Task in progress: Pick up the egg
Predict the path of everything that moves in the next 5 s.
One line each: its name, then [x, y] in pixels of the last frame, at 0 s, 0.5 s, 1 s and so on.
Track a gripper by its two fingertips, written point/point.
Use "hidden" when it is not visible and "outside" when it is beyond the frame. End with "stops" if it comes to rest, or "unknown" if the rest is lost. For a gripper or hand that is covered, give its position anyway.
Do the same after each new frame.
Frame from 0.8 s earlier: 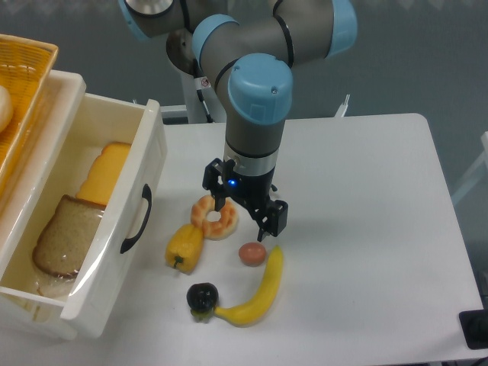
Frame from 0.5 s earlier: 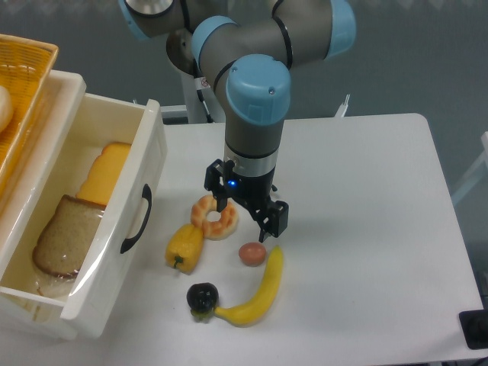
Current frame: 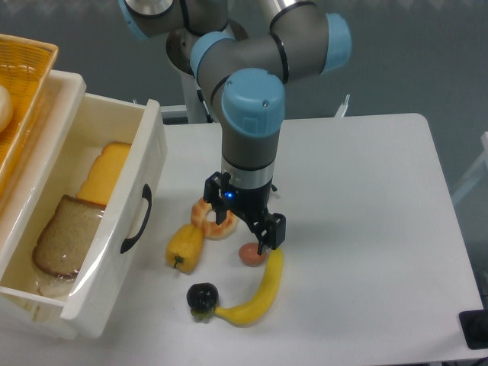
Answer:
gripper: [262, 251]/[224, 223] [260, 259]/[222, 232] [257, 269]/[221, 242] [258, 271]/[226, 241] [261, 270]/[238, 236] [261, 270]/[247, 233] [259, 268]/[247, 231] [260, 266]/[248, 229] [259, 265]/[248, 231] [257, 263]/[249, 239] [258, 257]/[256, 250]

